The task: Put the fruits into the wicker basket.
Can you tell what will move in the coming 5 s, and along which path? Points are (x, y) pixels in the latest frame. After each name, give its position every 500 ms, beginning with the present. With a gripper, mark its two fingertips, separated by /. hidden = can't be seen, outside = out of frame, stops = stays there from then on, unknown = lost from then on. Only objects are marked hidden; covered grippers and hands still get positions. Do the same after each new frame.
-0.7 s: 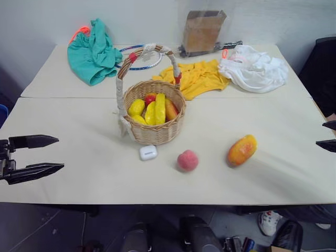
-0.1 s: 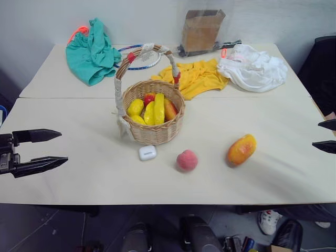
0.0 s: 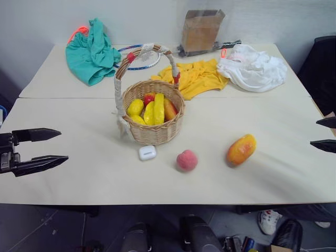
white earbud case: (148, 153) (149, 152) (152, 152) (145, 152) (94, 156) (36, 161) (32, 164) (30, 165) (28, 165) (28, 165) (30, 163)
pink peach: (187, 161) (189, 161) (191, 161) (190, 161) (190, 162) (194, 163) (192, 163) (191, 161) (181, 134) (159, 101) (150, 111)
orange-yellow mango: (242, 150) (244, 151) (246, 152) (245, 152) (245, 152) (249, 155) (247, 154) (246, 153) (244, 152) (244, 152) (248, 153)
wicker basket: (153, 111) (156, 111) (159, 110) (159, 109) (159, 109) (163, 109) (161, 109) (159, 108) (157, 108) (157, 107) (160, 107)
left gripper: (61, 133)/(69, 157) (109, 139)/(115, 162) (143, 142)/(149, 163) (144, 143)/(151, 159) (94, 151)/(104, 158) (33, 138)/(51, 140) (70, 127)/(81, 146) (129, 148)/(123, 185) (122, 133)/(121, 166) (117, 117)/(122, 147) (129, 116)/(132, 146)
right gripper: (316, 122)/(310, 142) (267, 132)/(268, 160) (240, 139)/(244, 173) (239, 139)/(242, 175) (228, 135)/(232, 169) (217, 132)/(219, 162) (207, 139)/(203, 164) (190, 149)/(184, 168) (177, 126)/(169, 141) (176, 85)/(165, 103) (223, 100)/(211, 122)

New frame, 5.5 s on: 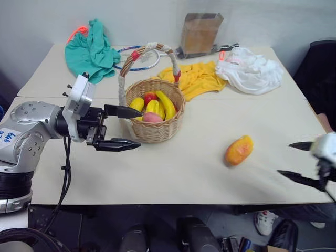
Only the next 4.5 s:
white earbud case: hidden hidden hidden (25, 169) (24, 168) (19, 172) (21, 170) (28, 165) hidden hidden
pink peach: (152, 121) (153, 120) (151, 120) (148, 119) (150, 119) (146, 120) (148, 115) (172, 105) (213, 118) (253, 130)
orange-yellow mango: (239, 150) (241, 150) (222, 133) (178, 107) (142, 101) (138, 103) (142, 98) (172, 86) (218, 98) (263, 110)
wicker basket: (153, 110) (155, 109) (152, 109) (149, 109) (150, 108) (147, 108) (151, 107) (181, 101) (225, 113) (269, 125)
left gripper: (142, 114)/(141, 145) (143, 116)/(143, 146) (141, 109)/(144, 139) (130, 96)/(138, 125) (123, 91)/(134, 119) (120, 88)/(132, 116) (123, 87)/(135, 116) (135, 89)/(144, 120) (145, 92)/(151, 121) (155, 95)/(157, 122)
right gripper: (289, 145)/(277, 171) (250, 135)/(247, 158) (220, 122)/(217, 142) (184, 92)/(178, 116) (164, 80)/(153, 101) (176, 75)/(161, 82) (173, 72)/(163, 76) (210, 67)/(205, 72) outside outside

